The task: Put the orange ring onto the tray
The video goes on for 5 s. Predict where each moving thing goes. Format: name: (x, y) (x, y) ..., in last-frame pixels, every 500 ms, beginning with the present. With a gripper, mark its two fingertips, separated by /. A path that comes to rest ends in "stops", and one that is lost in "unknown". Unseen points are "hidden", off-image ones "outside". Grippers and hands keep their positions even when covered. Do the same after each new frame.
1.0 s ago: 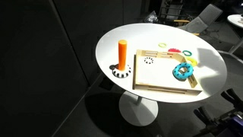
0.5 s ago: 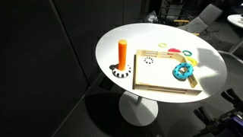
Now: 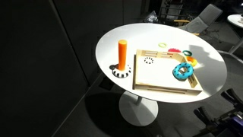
orange ring: (190, 62) (190, 62) (190, 62) (190, 62) (190, 62) (190, 62) (190, 62) (190, 62) (190, 61) (191, 59) (186, 53)
gripper: outside outside/(229, 14) (230, 29)/(216, 33) (228, 32)/(215, 35) (222, 44)/(209, 47) (215, 54)/(202, 58) (207, 56)/(195, 60) (202, 57)/(190, 61) (200, 60)/(192, 62) (196, 59)/(193, 60) (195, 48)/(191, 49)

